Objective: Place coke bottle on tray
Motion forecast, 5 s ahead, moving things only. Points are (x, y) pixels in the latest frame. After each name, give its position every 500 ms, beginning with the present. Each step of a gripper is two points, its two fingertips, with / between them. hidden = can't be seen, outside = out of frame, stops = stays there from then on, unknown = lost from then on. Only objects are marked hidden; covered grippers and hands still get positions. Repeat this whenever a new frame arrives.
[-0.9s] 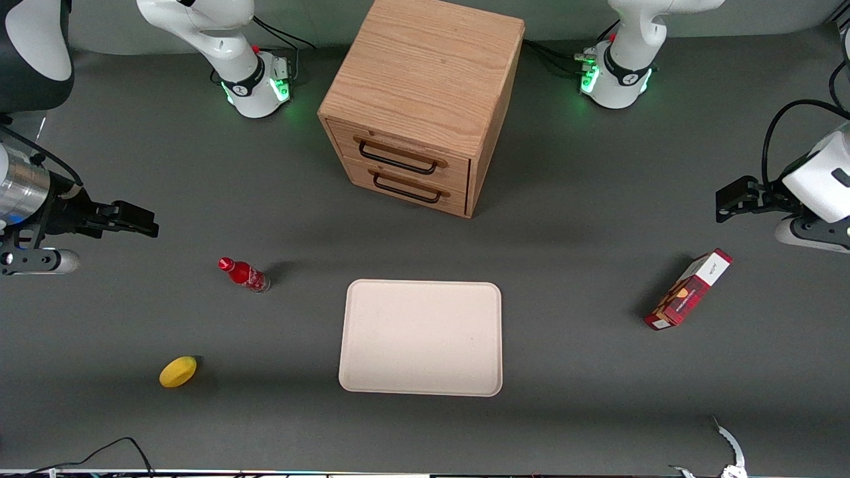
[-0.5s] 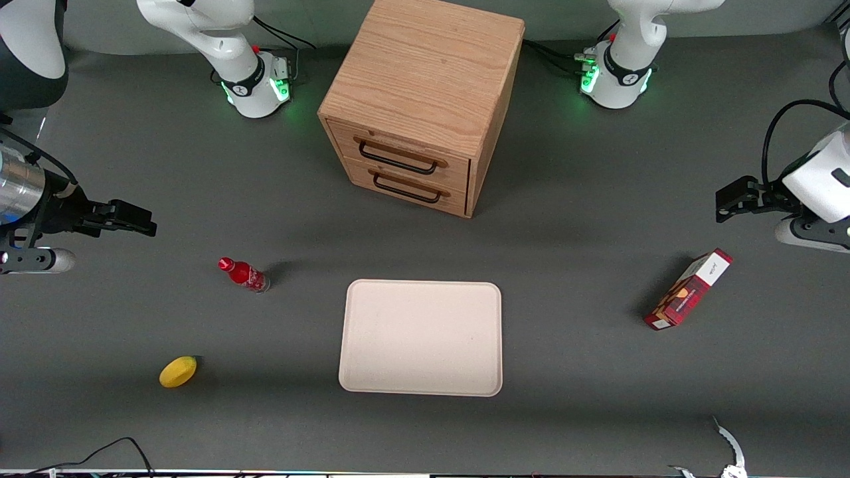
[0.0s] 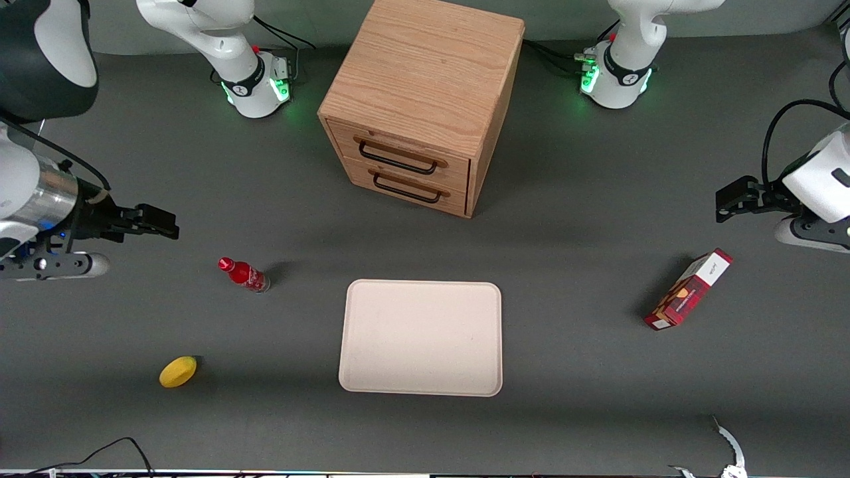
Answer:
red coke bottle: (244, 275) (244, 275) (244, 275) (244, 275) (245, 275) (247, 275) (213, 277) (209, 278) (255, 298) (301, 329) (341, 355)
gripper: (126, 238)/(176, 235) (166, 269)/(209, 266) (192, 274)/(229, 271) (209, 269)/(241, 266) (222, 269)/(238, 267) (225, 268)/(238, 267) (181, 269)/(196, 267) (169, 267)/(186, 265) (241, 292)/(257, 292) (303, 334)/(318, 334) (325, 344)/(340, 344)

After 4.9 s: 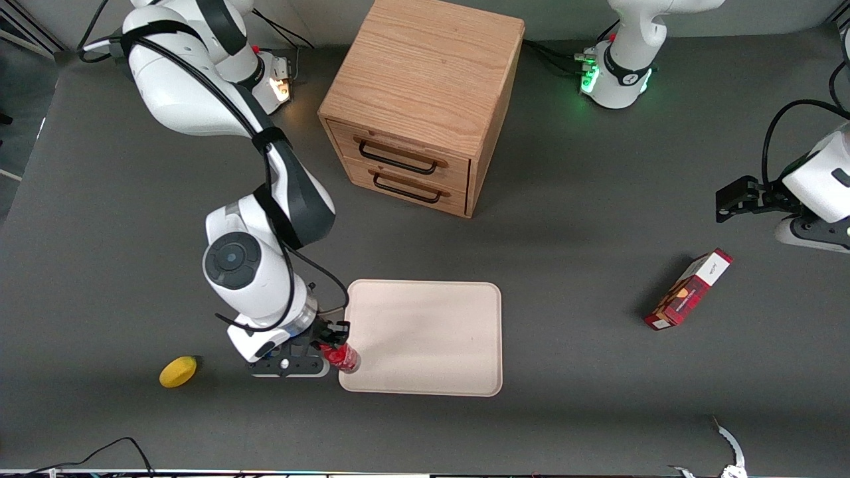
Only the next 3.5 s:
gripper: (321, 345)/(335, 345) (333, 344)/(347, 344) (336, 345)/(349, 345) (330, 343)/(360, 345) (308, 339)/(351, 342) (229, 300)/(276, 302) (136, 234)/(186, 234) (93, 219)/(143, 223)

